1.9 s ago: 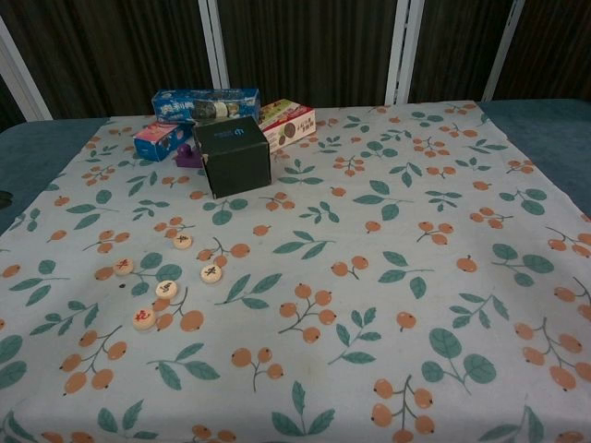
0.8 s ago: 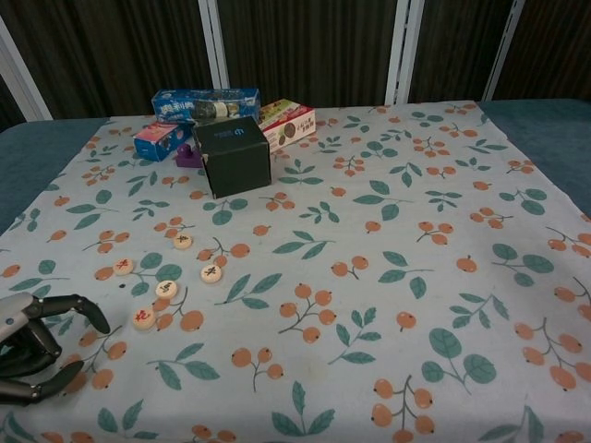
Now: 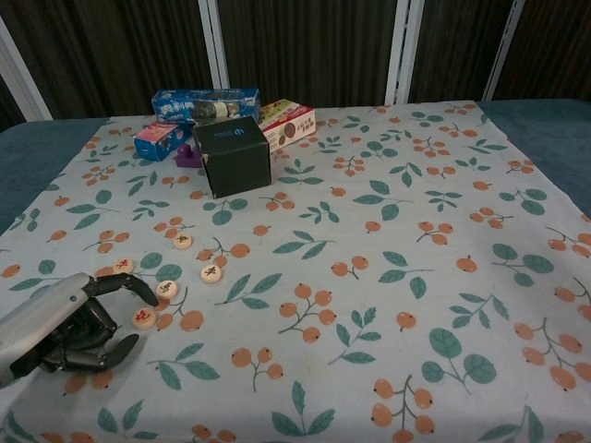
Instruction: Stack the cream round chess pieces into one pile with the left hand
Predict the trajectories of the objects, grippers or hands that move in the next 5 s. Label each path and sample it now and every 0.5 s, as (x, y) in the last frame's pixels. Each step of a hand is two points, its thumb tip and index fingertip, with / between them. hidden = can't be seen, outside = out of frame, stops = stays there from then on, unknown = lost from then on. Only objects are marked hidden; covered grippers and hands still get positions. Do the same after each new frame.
cream chess piece with red character: (144, 318) (144, 318) (140, 324) (138, 300) (156, 286) (167, 282) stops
left robot hand: (138, 335)/(157, 305) (144, 335)/(162, 305) (144, 334)/(154, 317) (140, 312)/(152, 293) (159, 297)/(169, 279) (168, 292)/(180, 273) (155, 268)/(169, 244) (124, 259)/(138, 236) (123, 273)/(135, 254) (125, 274)/(134, 260) (124, 266)/(134, 252)

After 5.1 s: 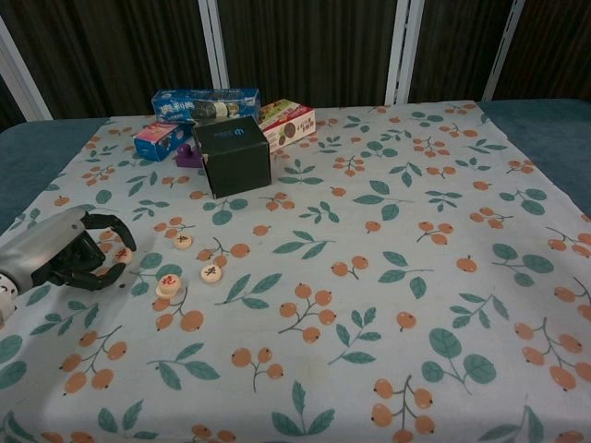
cream chess piece with red character: (123, 256) (151, 255) (163, 267) (165, 274) (164, 276) stops
left robot hand: (124, 264)/(134, 250) (152, 264)/(164, 247) (164, 277)/(176, 261) (167, 284)/(178, 269) (164, 285)/(176, 269) (165, 283)/(180, 267) (171, 286)/(189, 272) (174, 295)/(193, 280) (169, 296)/(187, 282) (169, 289)/(187, 273) (193, 265)/(207, 242)

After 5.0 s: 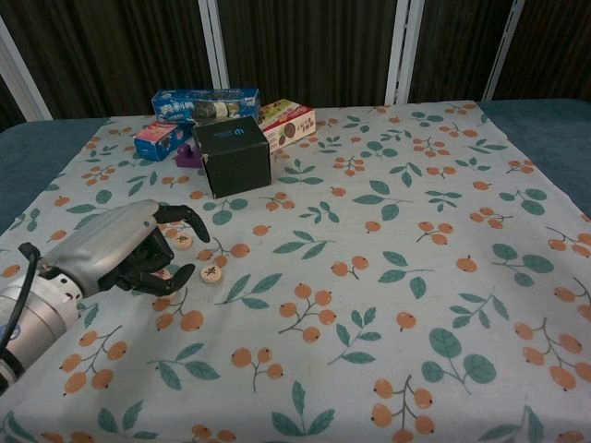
cream chess piece with black character: (211, 273) (211, 273) (211, 273) (211, 273) (210, 275) (208, 274) (179, 257) (161, 262) (160, 270) stops
left robot hand: (193, 265)/(207, 242) (217, 280)/(232, 253) (209, 283)/(221, 258) (211, 287)/(223, 264) (209, 285)/(216, 268) (207, 284)/(215, 266) (178, 268)/(187, 249) (159, 273)/(170, 254) (157, 281)/(168, 262) (156, 280)/(173, 254) (169, 219)/(181, 197)

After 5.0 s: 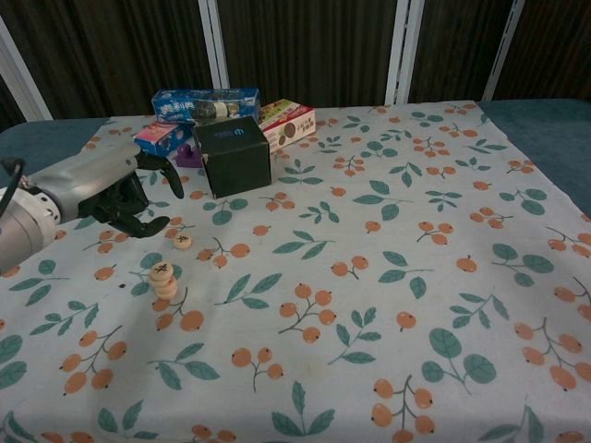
cream chess piece with black character: (182, 241) (182, 241) (182, 241) (182, 241) (182, 241) (183, 240) (180, 227) (164, 230) (164, 253) (161, 262) (158, 263)
left robot hand: (169, 219)/(181, 197) (177, 225)/(187, 207) (177, 238)/(186, 221) (180, 247)/(187, 230) (181, 248)/(187, 233) (183, 246)/(187, 231) (180, 235)/(185, 219) (162, 239)/(170, 221) (162, 263)/(171, 245) (159, 272)/(169, 254) (155, 272)/(165, 252)

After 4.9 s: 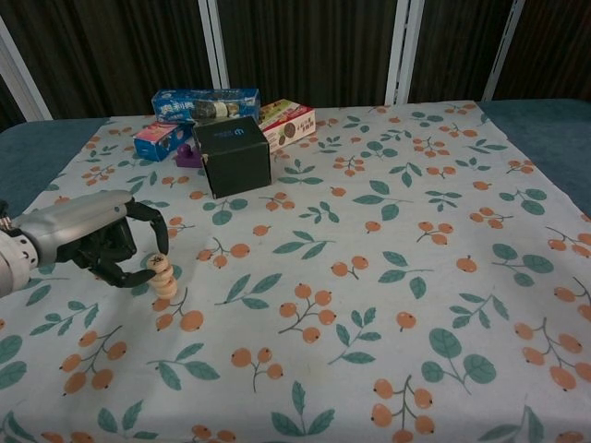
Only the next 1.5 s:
robot's left hand: (128, 261) (125, 259) (115, 193) outside

